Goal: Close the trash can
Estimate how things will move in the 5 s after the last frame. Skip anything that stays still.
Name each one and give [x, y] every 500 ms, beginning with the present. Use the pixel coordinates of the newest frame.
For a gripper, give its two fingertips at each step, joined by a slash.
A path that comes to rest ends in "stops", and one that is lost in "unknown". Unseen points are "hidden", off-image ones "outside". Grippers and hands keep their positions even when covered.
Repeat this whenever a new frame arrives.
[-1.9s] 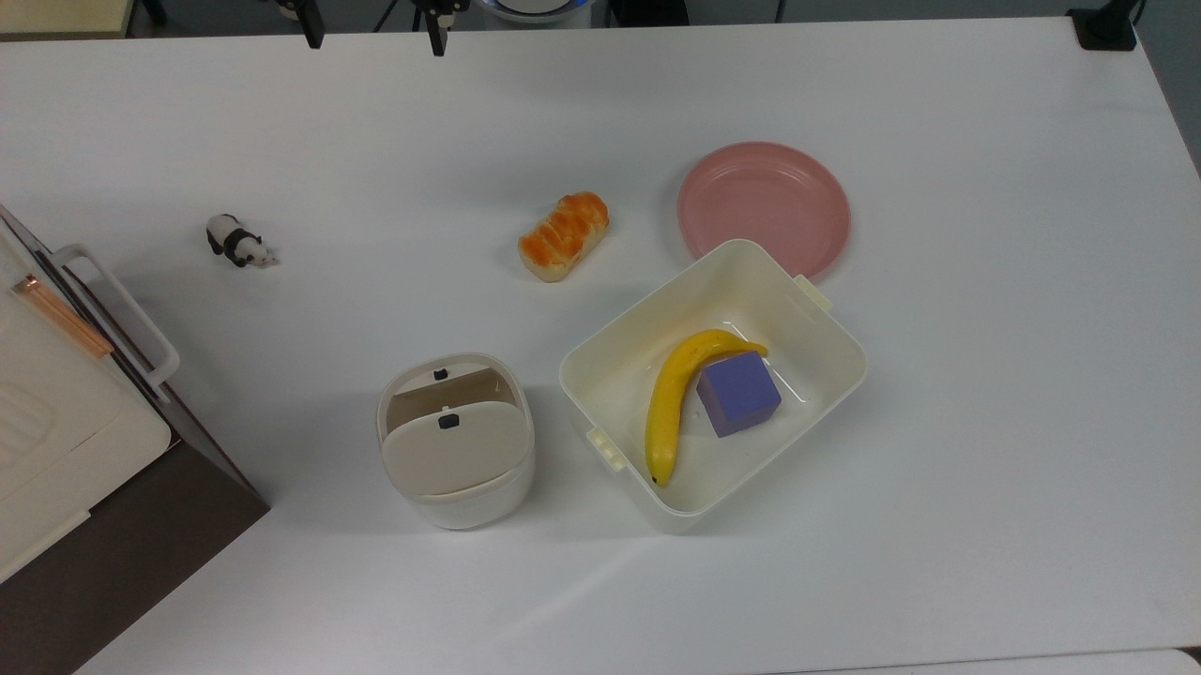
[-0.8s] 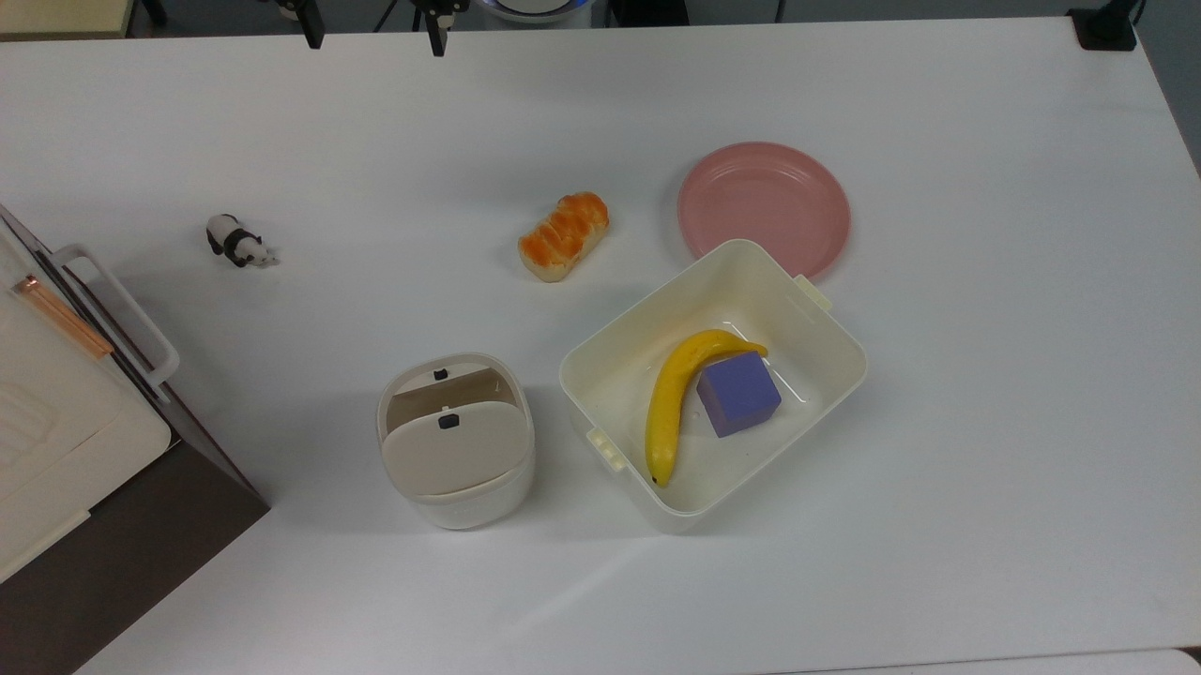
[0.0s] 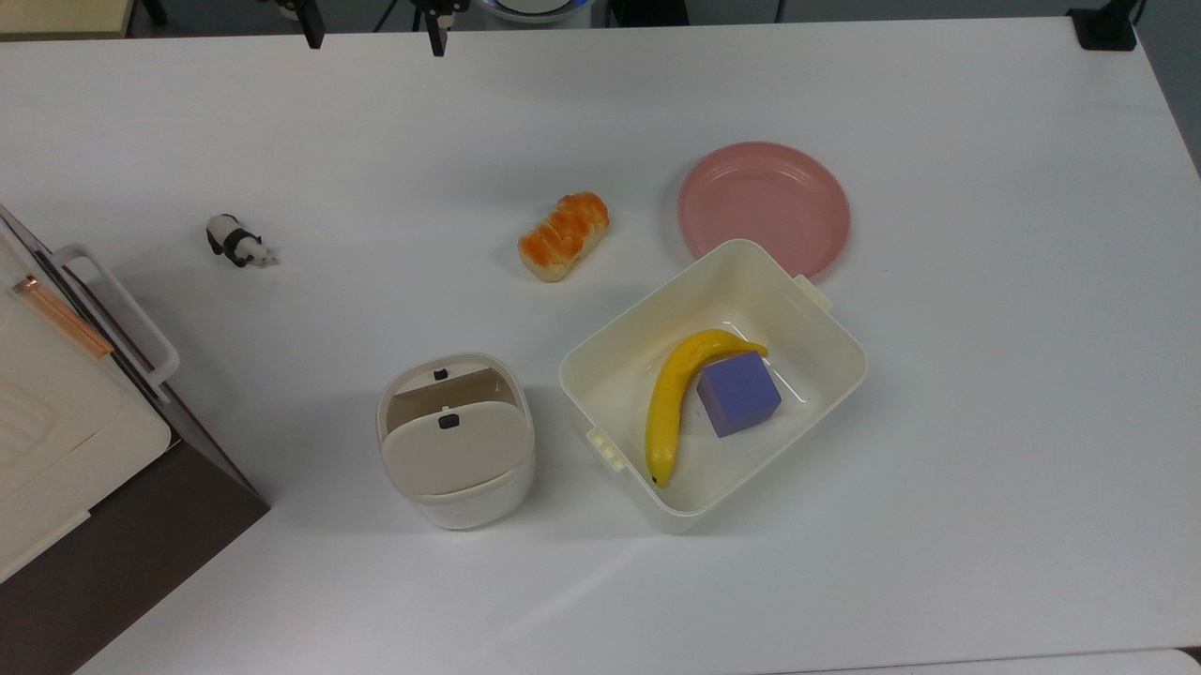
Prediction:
gripper: [325, 45]/[437, 52] [325, 45]/[437, 52] [325, 45]/[437, 52] [337, 51]/[430, 55] [384, 134]/[386, 134] [378, 252]/[380, 252] [371, 332]/[372, 332] [403, 399]/[404, 400] [405, 409]/[406, 410] [400, 427]/[401, 427] [434, 442]/[435, 443]

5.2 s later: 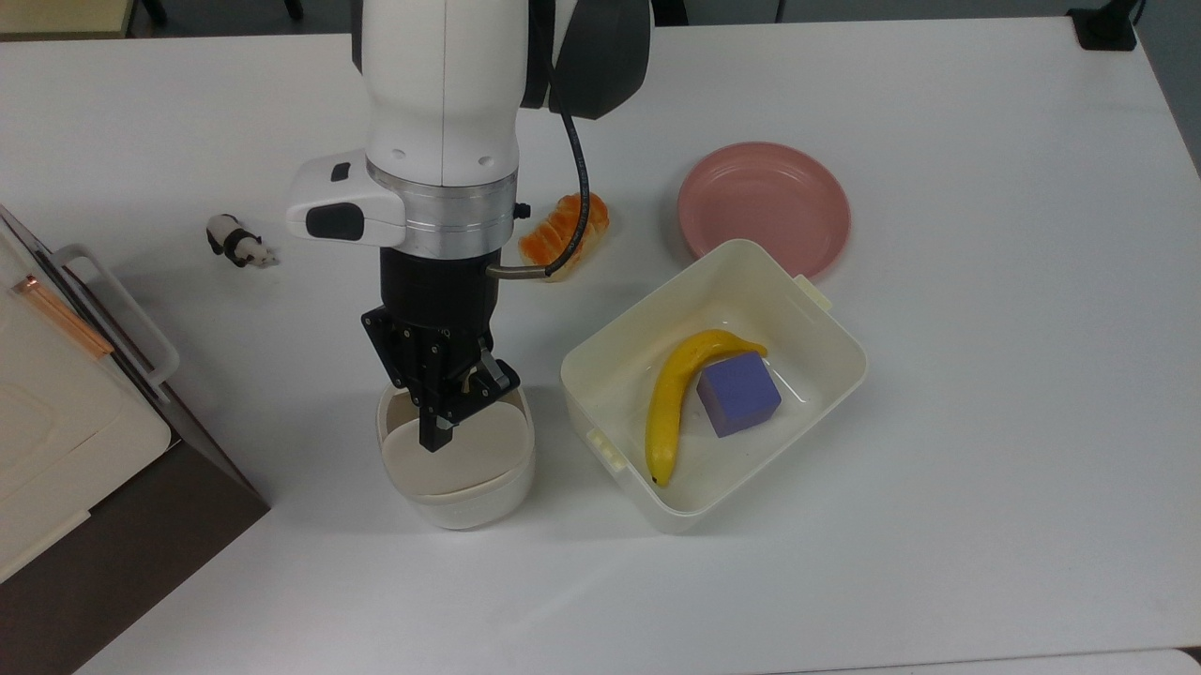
gripper: [436, 443]/[437, 443] [455, 429]/[456, 429] [459, 423]/[460, 423] [439, 393]/[439, 393] [422, 379]/[423, 380] [425, 379]/[426, 379] [435, 378]/[435, 379] [433, 382]/[434, 383] [427, 381]/[428, 381] [390, 328]/[391, 328] [405, 194]/[406, 194]

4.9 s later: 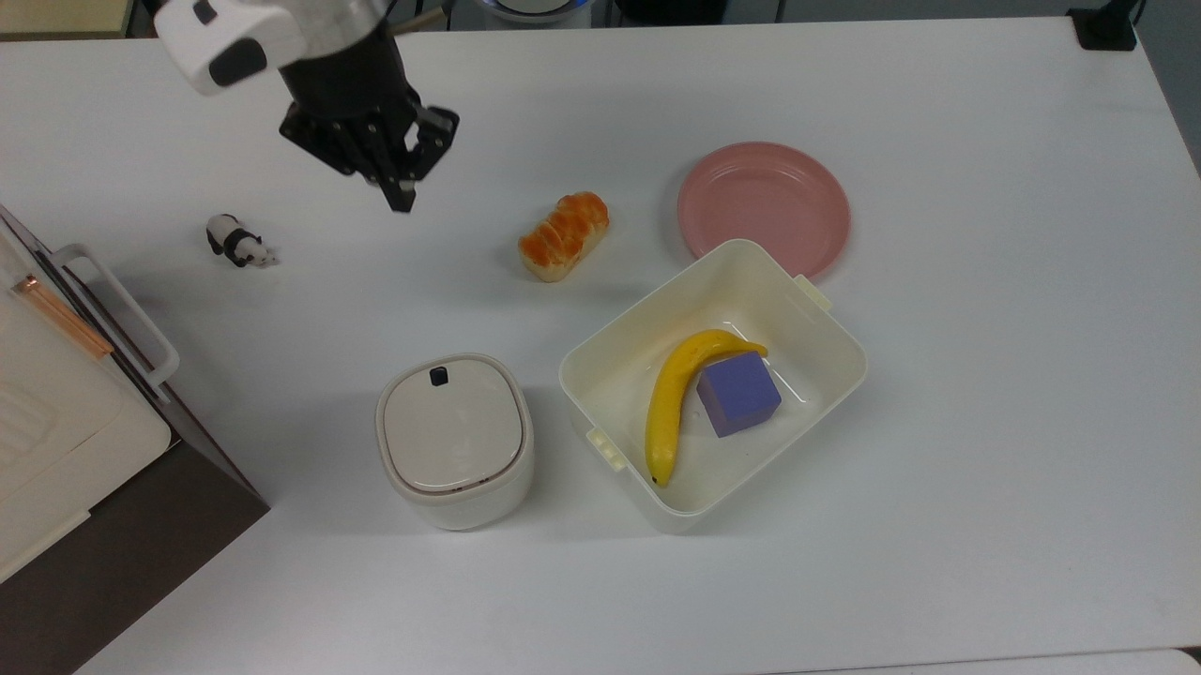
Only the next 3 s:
gripper: [405, 206]/[406, 206] [397, 128]/[402, 128] [348, 110]/[421, 110] [284, 69]/[398, 69] [276, 33]/[392, 33] [308, 39]/[422, 37] [314, 43]/[429, 40]

